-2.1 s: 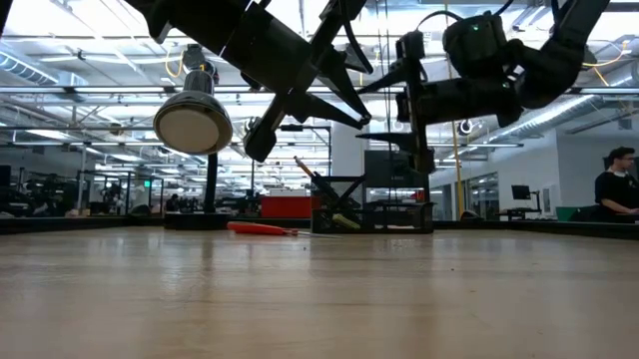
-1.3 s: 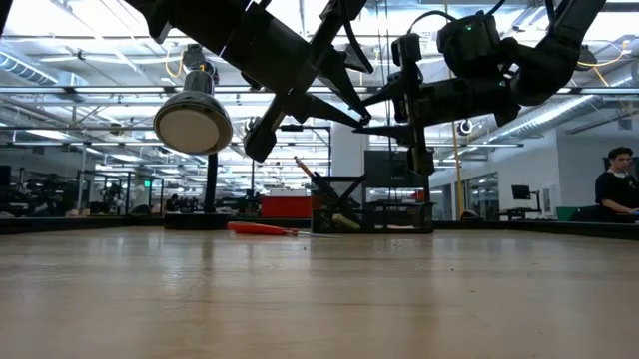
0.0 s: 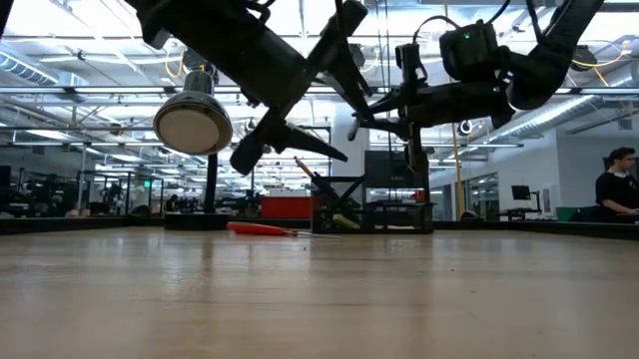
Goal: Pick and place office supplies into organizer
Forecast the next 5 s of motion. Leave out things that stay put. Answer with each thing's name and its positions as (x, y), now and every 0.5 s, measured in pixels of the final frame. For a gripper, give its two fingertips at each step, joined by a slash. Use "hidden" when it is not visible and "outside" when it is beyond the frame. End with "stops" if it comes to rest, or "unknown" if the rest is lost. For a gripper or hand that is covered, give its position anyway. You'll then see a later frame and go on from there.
black pen: (355, 126) (354, 101) (352, 113) (349, 126) (344, 149) (337, 174) (332, 195) stops
robot's left gripper: (352, 155)/(375, 123) (341, 173)/(384, 116) (343, 171)/(385, 116) (344, 170)/(386, 113) (344, 168)/(386, 110) (344, 167)/(386, 109) (344, 166)/(387, 108) (368, 101)/(393, 45) outside (239, 98)/(264, 77) (244, 159)/(270, 138)
robot's right gripper: (353, 119)/(354, 122) (360, 79)/(360, 83) (369, 60)/(369, 62) (350, 88)/(352, 89) (347, 134)/(348, 135) (343, 143)/(348, 145) (338, 130)/(348, 136) (360, 39)/(365, 54) (390, 37)/(391, 56) (390, 42)/(393, 62) (388, 34)/(393, 56)

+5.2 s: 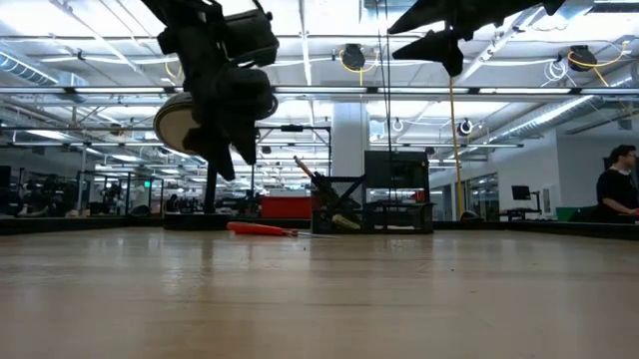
robot's left gripper: (234, 180)/(254, 162) (235, 195)/(240, 187) (252, 191)/(249, 188) (239, 199)/(231, 204) (240, 199)/(232, 203) (238, 199)/(229, 203) (249, 197)/(241, 203) (238, 212)/(229, 218) (246, 220)/(238, 225) (242, 222)/(235, 225) (236, 238)/(228, 240)
robot's right gripper: (388, 33)/(393, 55) (388, 42)/(395, 64) (385, 37)/(390, 62) (385, 37)/(390, 62) (385, 36)/(390, 62) (387, 47)/(394, 71) (389, 59)/(399, 82) stops

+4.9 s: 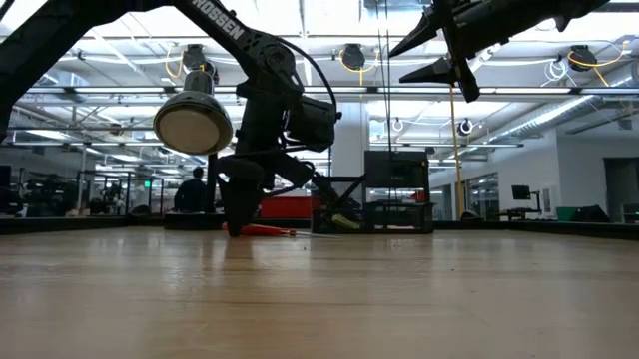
red-handled scissors: (272, 231) (273, 233) (292, 214) (295, 164) (316, 85) (320, 76) (324, 67) (327, 59) (331, 57) (333, 62) (329, 72)
robot's left gripper: (234, 237)/(227, 239) (237, 240)/(235, 240) (252, 225)/(251, 225) (258, 178)/(257, 178) (278, 116)/(276, 116) (279, 101)/(278, 101) (280, 100)/(279, 100) (287, 97)/(285, 97) (290, 96)/(288, 96) (297, 92)/(295, 93) (282, 99)/(280, 99)
robot's right gripper: (389, 57)/(399, 80) (390, 61)/(401, 83) (389, 59)/(399, 82) (396, 76)/(409, 101) (387, 80)/(398, 105) (342, 78)/(348, 103) (321, 64)/(326, 92) (317, 66)/(323, 95) (316, 60)/(322, 91) (309, 63)/(312, 78) (303, 74)/(304, 78)

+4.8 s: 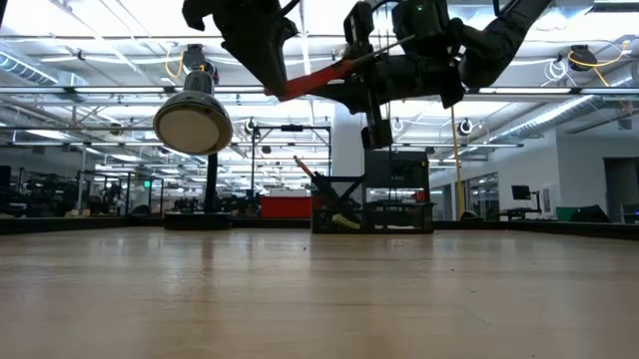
red-handled scissors: (330, 73) (327, 71) (319, 75) (307, 87) (332, 96) (346, 110) (347, 132) (343, 157) (332, 174) (329, 177) (329, 177)
robot's left gripper: (286, 97)/(285, 98) (278, 101)/(274, 101) (264, 80)/(262, 85) (216, 71)/(229, 74) (207, 66)/(225, 65) (207, 67)/(226, 66) (207, 68)/(225, 66) (207, 68)/(224, 66) (207, 68)/(224, 66) (231, 57)/(246, 51) (341, 22)/outside
robot's right gripper: (303, 75)/(304, 80) (304, 73)/(304, 77) (308, 76)/(308, 80) (312, 81)/(312, 84) (335, 76)/(336, 78) (349, 89)/(351, 90) (344, 116)/(345, 117) (342, 139)/(344, 140) (333, 146)/(340, 149) (324, 93)/(332, 107) (351, 49)/(354, 67)

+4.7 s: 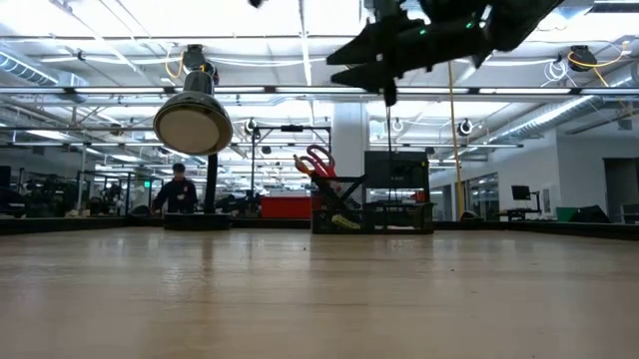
robot's left gripper: (312, 1)/outside (324, 41)/outside (272, 62)/(271, 35) (223, 80)/(210, 53) (204, 60)/(185, 31) (184, 66)/(161, 38) (165, 61)/(133, 32) (151, 47)/(115, 16) (153, 57)/(119, 28) (157, 65)/(127, 38) (157, 65)/(127, 38)
robot's right gripper: (324, 65)/(329, 80) (393, 43)/(392, 65) (456, 72)/(449, 92) (472, 77)/(462, 95) (482, 64)/(471, 82) (492, 62)/(480, 81) (500, 62)/(488, 80) (504, 53)/(491, 70) (508, 95)/(494, 111) (501, 103)/(490, 115) (501, 103)/(490, 115)

